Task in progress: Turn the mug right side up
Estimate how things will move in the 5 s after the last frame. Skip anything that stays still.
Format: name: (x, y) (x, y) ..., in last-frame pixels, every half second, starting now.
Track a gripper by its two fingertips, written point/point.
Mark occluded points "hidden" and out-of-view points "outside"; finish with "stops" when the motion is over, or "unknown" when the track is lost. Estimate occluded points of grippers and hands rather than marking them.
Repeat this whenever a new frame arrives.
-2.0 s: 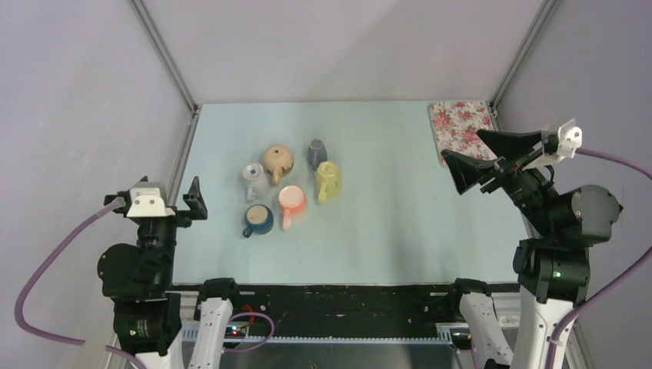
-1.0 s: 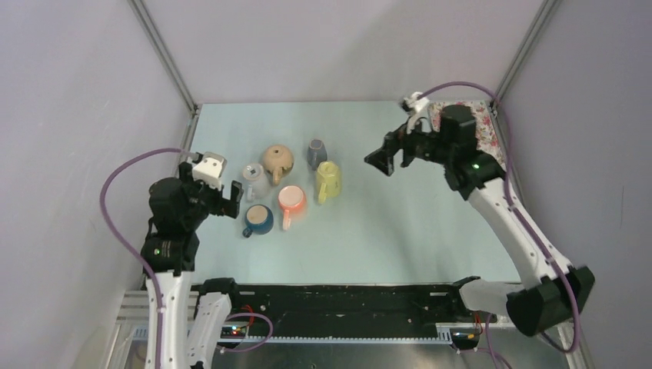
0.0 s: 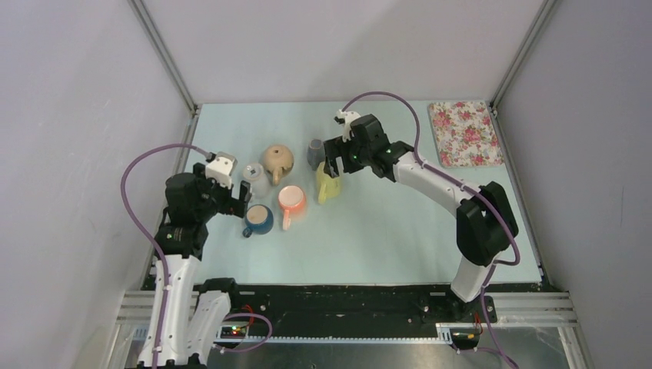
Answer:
yellow mug: (328, 180) (328, 180) (328, 180) (328, 180) (331, 167) (336, 136) (342, 105) (349, 103) (350, 106) (362, 121) (366, 122)
robot's left gripper: (222, 182)/(251, 193) (282, 151)/(306, 168) (311, 167)/(334, 181) (313, 179)/(331, 187) (315, 183)/(330, 190) (321, 183)/(322, 184) (336, 120)/(337, 120) (349, 141)/(349, 140) (348, 123)/(348, 123) (359, 140)/(359, 140) (364, 142)/(364, 142)
robot's right gripper: (325, 171)/(347, 162) (365, 158)/(387, 150) (398, 172)/(419, 163) (406, 168)/(427, 158) (409, 168)/(429, 159) (408, 168)/(428, 158) (396, 152)/(409, 141) (362, 150)/(367, 144) (363, 152)/(367, 148) (357, 151)/(361, 150) (359, 151)/(360, 151)

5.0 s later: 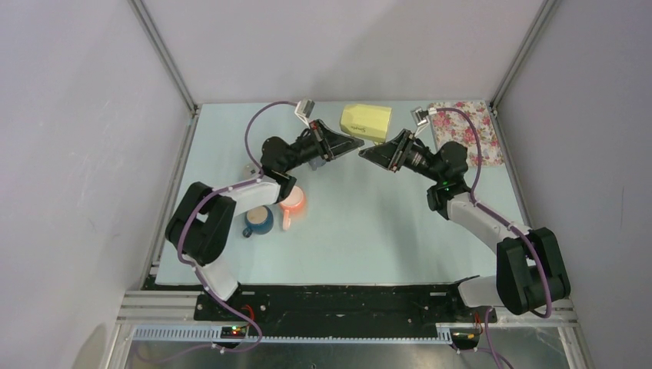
yellow mug: (366, 122) (372, 123) (384, 122) (434, 104) (463, 95) hidden hidden hidden (474, 120) (462, 122) (447, 121)
robot's left gripper: (364, 142)/(364, 141) (365, 144)/(365, 143) (352, 143)/(358, 142) (291, 136)/(312, 137) (239, 167)/(266, 176) (238, 180)/(264, 192) stops
robot's right gripper: (359, 151)/(360, 151) (362, 152)/(363, 152) (376, 150)/(377, 150) (427, 123)/(430, 124) (460, 121)/(463, 122) (474, 124)/(477, 125) (474, 128)/(477, 129) (474, 128)/(477, 128) (466, 122)/(486, 124) (463, 104)/(491, 104) (450, 136)/(475, 129)

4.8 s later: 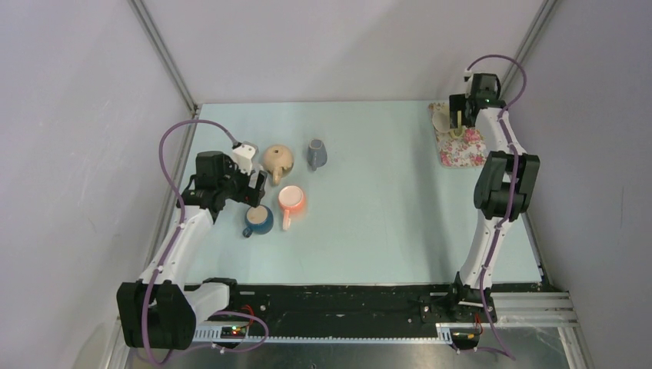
yellow mug: (447, 121) hidden hidden hidden (446, 115) (452, 110) (455, 108) (455, 108) (455, 109) (450, 110) (445, 117)
robot's right gripper: (457, 125)/(484, 122) (446, 144)/(466, 132) (442, 129)/(454, 122) (440, 132)/(452, 127) (434, 131)/(449, 125) (426, 110)/(444, 102) (440, 103)/(458, 95) (436, 104)/(454, 97) (439, 107)/(456, 100) (458, 106)/(459, 106) (458, 116)/(460, 116)

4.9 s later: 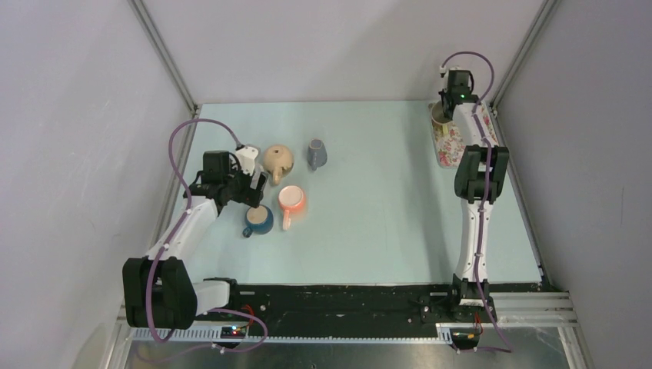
yellow mug: (443, 116) (454, 120) (457, 122) (458, 125) (456, 126) (455, 126) (450, 125) (449, 121) stops
robot's right gripper: (455, 114)/(457, 114) (467, 122)/(469, 122) (467, 127)/(469, 128) (466, 129)/(469, 129) (462, 128)/(471, 129) (463, 119)/(473, 120) (450, 114)/(463, 116) (454, 103)/(473, 105) (451, 118)/(470, 118) (454, 122)/(470, 119) (451, 127)/(463, 124)

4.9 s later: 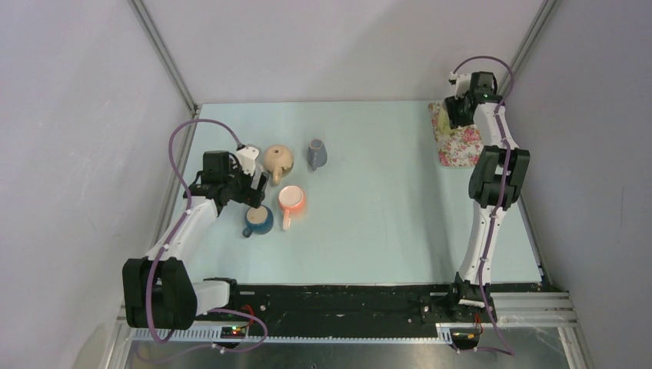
yellow mug: (448, 117) (455, 115) (475, 112) (484, 110) hidden (485, 109) stops
dark grey-blue mug: (317, 154) (317, 154) (317, 154) (317, 154) (317, 154) (317, 154) (317, 154) (317, 154) (316, 154) (320, 147) (333, 127)
robot's left gripper: (238, 185)/(263, 196) (238, 185)/(263, 196) (238, 186)/(263, 196) (238, 186)/(263, 197) (239, 182)/(265, 193) (284, 126)/(309, 138) (301, 133)/(325, 140) (303, 145)/(326, 151) (304, 152)/(326, 157) (309, 154)/(326, 158) (336, 107)/(351, 106)
robot's right gripper: (451, 126)/(464, 123) (461, 124)/(464, 124) (479, 123)/(482, 123) (472, 121)/(488, 122) (466, 124)/(492, 125) (446, 135)/(474, 133) (429, 147)/(456, 142) (422, 152)/(447, 146) (422, 153)/(447, 147) (418, 152)/(443, 146) (392, 134)/(408, 133)

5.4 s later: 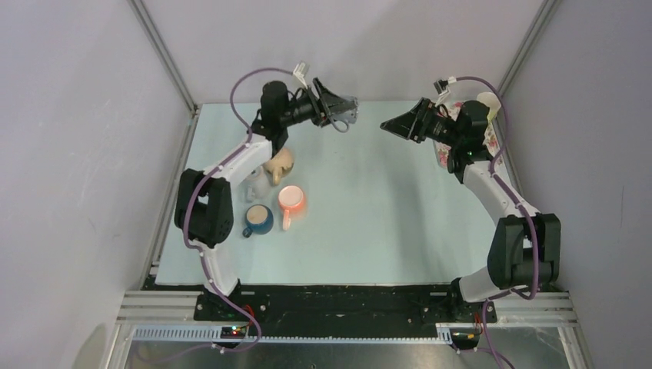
dark grey-blue mug: (342, 111) (349, 109) (354, 117) (354, 118) (353, 120) (352, 122) (349, 124) (349, 125) (384, 114) (444, 106) (465, 114)
robot's left gripper: (349, 112)/(355, 104) (361, 110)/(359, 104) (368, 118)/(365, 113) (368, 118)/(366, 114) (367, 120)/(365, 117) (367, 121)/(365, 119) (363, 124)/(362, 123) (363, 125)/(362, 123) (355, 122)/(355, 123) (281, 114)/(294, 115) (232, 163)/(256, 162)
robot's right gripper: (381, 124)/(388, 127) (362, 132)/(363, 135) (356, 131)/(355, 135) (353, 134)/(352, 137) (352, 138)/(352, 139) (351, 139)/(352, 141) (348, 144)/(349, 146) (347, 146)/(348, 146) (370, 133)/(370, 134) (450, 133)/(452, 134) (463, 127)/(465, 127)

